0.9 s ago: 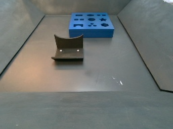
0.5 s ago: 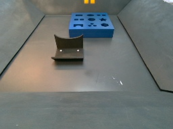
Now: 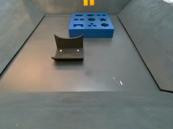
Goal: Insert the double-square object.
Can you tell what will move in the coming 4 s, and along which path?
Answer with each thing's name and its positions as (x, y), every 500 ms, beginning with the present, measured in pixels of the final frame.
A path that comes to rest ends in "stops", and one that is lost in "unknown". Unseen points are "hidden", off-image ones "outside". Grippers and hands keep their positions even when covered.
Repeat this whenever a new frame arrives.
yellow double-square peg: (89, 2) (86, 3) (83, 3) (78, 4) (77, 6) (78, 8) (79, 8) (78, 9) (77, 9)

